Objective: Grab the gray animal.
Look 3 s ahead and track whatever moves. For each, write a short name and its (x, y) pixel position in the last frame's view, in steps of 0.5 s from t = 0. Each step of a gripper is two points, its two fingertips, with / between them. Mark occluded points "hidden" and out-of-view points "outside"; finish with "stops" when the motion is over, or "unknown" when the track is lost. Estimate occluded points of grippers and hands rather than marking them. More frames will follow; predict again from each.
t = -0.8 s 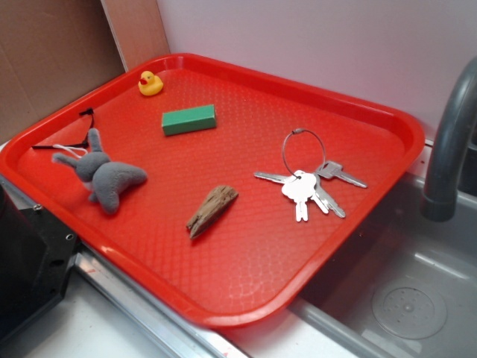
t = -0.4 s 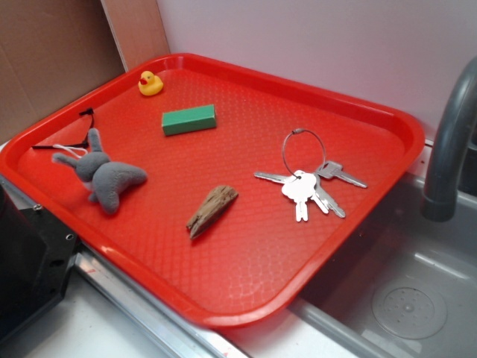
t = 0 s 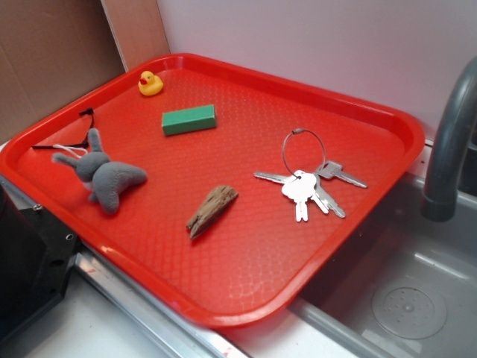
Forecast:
gray plush bunny: (104, 175) (104, 175) (104, 175) (104, 170) (105, 145) (106, 121) (107, 107)
robot's right gripper: outside outside (118, 32)/(88, 62) (130, 129)/(90, 155) (118, 165)/(86, 191) (107, 166)/(90, 185) (99, 57)/(106, 79)

